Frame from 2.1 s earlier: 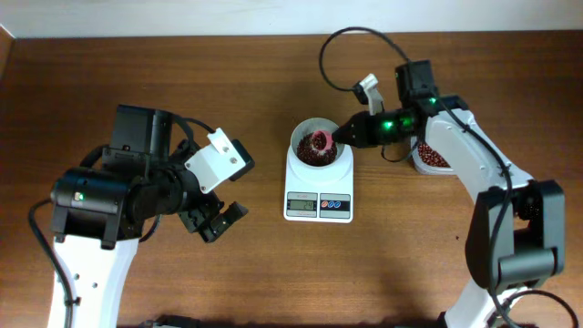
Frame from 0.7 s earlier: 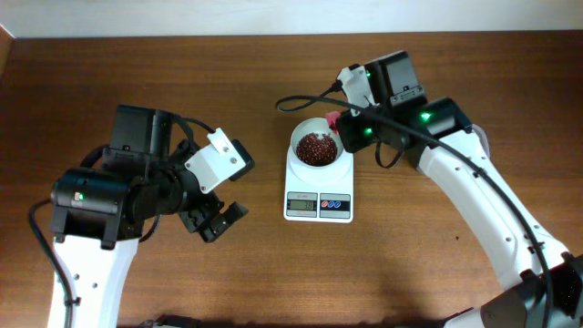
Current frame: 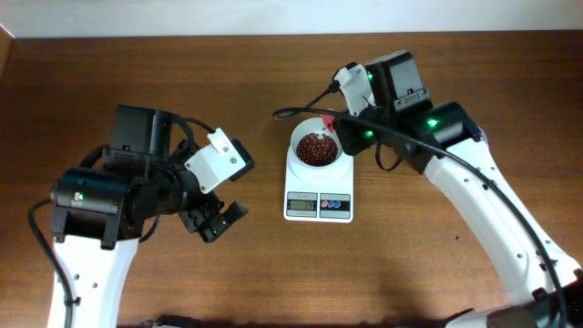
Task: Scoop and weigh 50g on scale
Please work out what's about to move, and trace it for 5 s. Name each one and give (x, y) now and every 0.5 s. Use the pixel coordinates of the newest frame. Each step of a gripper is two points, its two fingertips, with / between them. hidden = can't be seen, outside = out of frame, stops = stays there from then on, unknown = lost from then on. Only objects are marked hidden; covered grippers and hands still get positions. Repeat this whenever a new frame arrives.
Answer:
pink plastic scoop: (338, 126) (332, 137) hidden hidden hidden hidden (454, 148) (459, 139) (437, 126) (358, 135) (330, 141)
robot's right gripper: (335, 125)/(335, 125) (331, 123)/(332, 123) (334, 125)/(334, 124) (400, 125)/(400, 125) (469, 138)/(469, 138) (436, 151)/(436, 151) (455, 147)/(455, 147) (469, 141)/(470, 141) (443, 130)/(443, 130) (361, 134)/(361, 134) (330, 142)/(330, 142)

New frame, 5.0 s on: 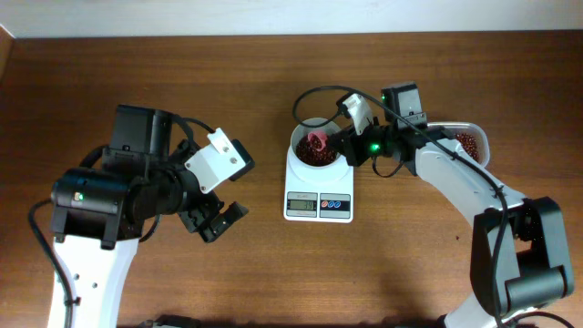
pink plastic scoop: (330, 141) hidden hidden (467, 142) (376, 106) (341, 113) (338, 128) (335, 140) (326, 143) (314, 142) (317, 140)
robot's right gripper: (330, 142)/(330, 142) (330, 130)/(330, 129) (382, 120)/(383, 120) (462, 140)/(462, 140) (374, 109)/(374, 109) (339, 116)/(339, 116) (328, 140)/(328, 140) (332, 142)/(332, 142) (323, 148)/(324, 148) (313, 142)/(313, 142) (318, 140)/(318, 140)

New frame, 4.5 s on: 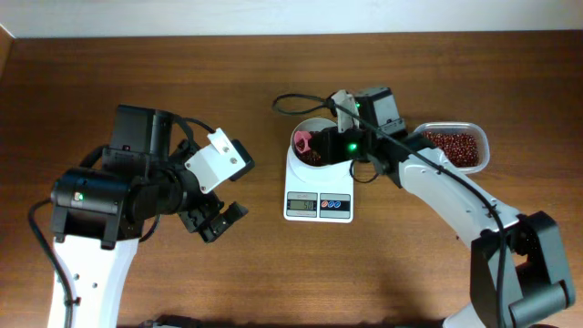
pink plastic scoop: (314, 142) (317, 140) (332, 137) (394, 134) (429, 135) (456, 137) (471, 127) (474, 191) (451, 222) (420, 233) (423, 237)
robot's right gripper: (313, 142)/(313, 142) (318, 140)/(318, 140) (330, 132)/(330, 132) (393, 127)/(393, 127) (465, 122)/(465, 122) (468, 140)/(468, 140) (452, 136)/(452, 136) (484, 191)/(485, 191) (416, 224)/(416, 224) (418, 225)/(427, 240) (406, 214)/(426, 249)

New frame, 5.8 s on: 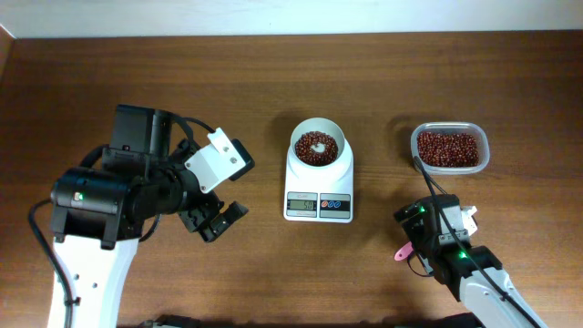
robot's right gripper: (405, 208)/(425, 243) (430, 204)/(445, 236) (435, 204)/(475, 223) (464, 199)/(512, 218) (469, 193)/(517, 214) (439, 193)/(483, 203) (437, 195)/(482, 201) stops

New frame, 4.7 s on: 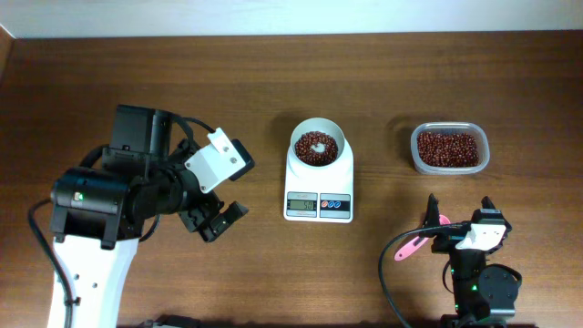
robot's left gripper: (216, 166)/(246, 212) (203, 189)/(238, 228) (162, 247)/(213, 284) (143, 295)/(203, 318) outside outside (145, 236)/(207, 252) (164, 194)/(215, 201) (169, 197)/(218, 202) stops

